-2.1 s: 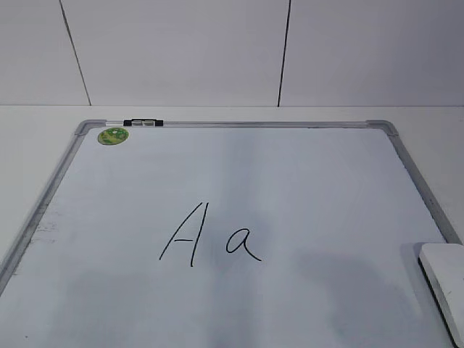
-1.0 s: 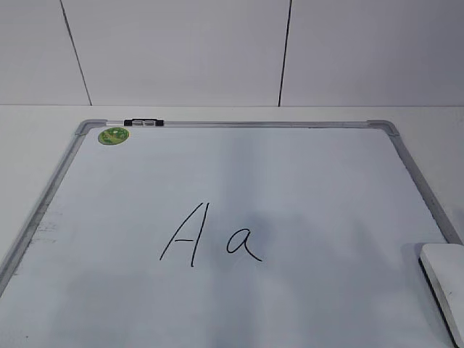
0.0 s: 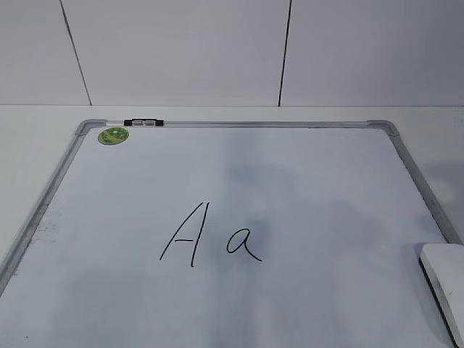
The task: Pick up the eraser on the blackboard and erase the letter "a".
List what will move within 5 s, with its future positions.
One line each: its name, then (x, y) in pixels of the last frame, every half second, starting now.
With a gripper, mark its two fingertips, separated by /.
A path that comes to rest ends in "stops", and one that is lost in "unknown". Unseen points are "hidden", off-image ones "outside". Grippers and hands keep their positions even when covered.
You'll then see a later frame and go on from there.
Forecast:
right gripper: outside outside outside outside outside (459, 315)/(463, 303) (457, 314)/(463, 301) (453, 310)/(463, 298) (448, 307)/(463, 294) (440, 305)/(463, 292) (436, 309)/(463, 297)

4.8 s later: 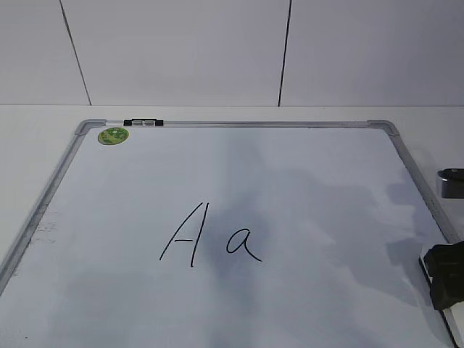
white board eraser: (460, 294) (460, 294) (460, 294) (461, 292) (462, 287) (463, 282) (463, 252) (439, 222) (405, 209) (371, 239) (362, 244)
right gripper: (437, 309)/(463, 297) (435, 310)/(463, 297) (435, 311)/(463, 297) (439, 308)/(463, 294) (441, 302)/(463, 288) (443, 296)/(463, 282) (448, 270)/(463, 255) (416, 237)/(463, 223) (377, 226)/(434, 209) (346, 256)/(402, 233) (338, 262)/(394, 236)

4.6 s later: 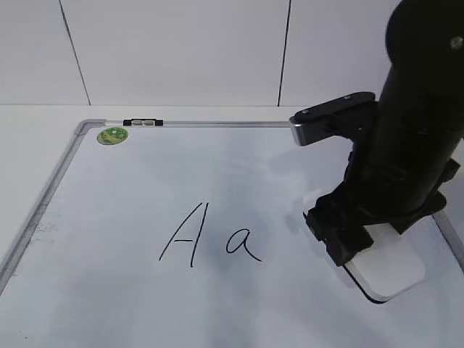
white board eraser: (365, 248) (361, 243) (358, 239) (358, 240) (361, 241) stops
left gripper: outside outside outside outside (15, 178)/(1, 182) (31, 197)/(2, 201) (36, 212)/(10, 215) (37, 215)/(13, 219) (37, 216)/(20, 219) (38, 216)/(23, 219) (38, 216)/(28, 218)
right gripper: (340, 265)/(397, 239) (337, 262)/(393, 235) (335, 259)/(390, 231) (335, 259)/(391, 232) (337, 260)/(393, 233) stops

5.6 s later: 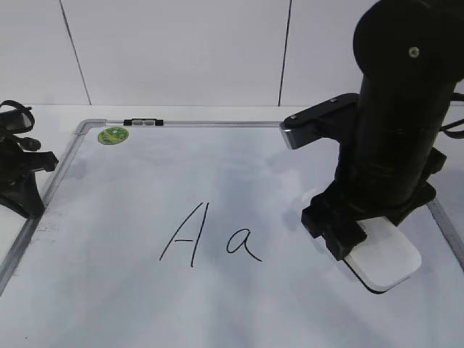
white board eraser: (361, 240) (325, 241) (298, 239) (283, 240) (284, 233) (290, 227) (288, 233) (284, 235) (277, 240) (271, 244) (261, 253)
right gripper: (339, 260)/(394, 231) (305, 259)/(354, 229) (280, 257)/(325, 228) (266, 258)/(309, 229) (266, 249)/(308, 222) (272, 241)/(314, 216) (270, 247)/(312, 223) (266, 249)/(309, 225) (259, 255)/(301, 229) (253, 259)/(296, 233) (242, 269)/(286, 239)

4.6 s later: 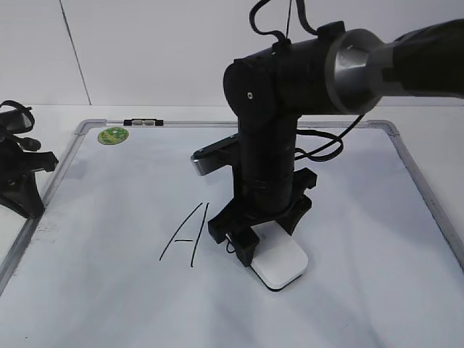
white board eraser: (265, 249) (259, 254) (255, 257) (260, 241) (266, 225) (280, 219) (297, 216) (310, 216) (297, 233) (284, 247) (270, 256)
right gripper: (246, 265)/(290, 236) (240, 270)/(284, 241) (237, 273)/(281, 243) (242, 258)/(286, 227) (247, 244)/(290, 212) (260, 235)/(305, 206) (276, 229)/(323, 204) (289, 226)/(337, 205) (277, 245)/(323, 222) (265, 261)/(310, 235) (252, 272)/(297, 243)

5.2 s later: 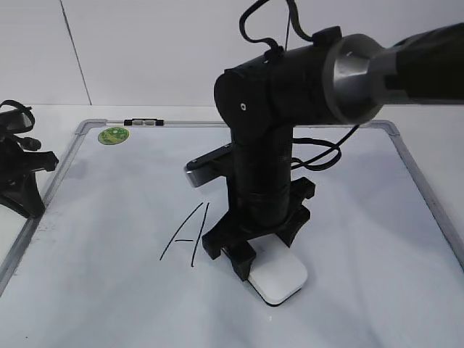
white board eraser: (262, 262) (254, 269) (270, 254) (284, 239) (339, 170) (400, 136) (420, 156) (413, 188) (413, 198) (416, 197) (411, 196)
right gripper: (244, 280)/(289, 248) (238, 288)/(282, 254) (253, 272)/(297, 241) (267, 256)/(312, 227) (316, 182)/(368, 159) (373, 145)/(432, 131) (393, 161)/(451, 153) (387, 191)/(441, 185) (388, 201)/(440, 196) (391, 201)/(444, 197) (386, 201)/(439, 197)

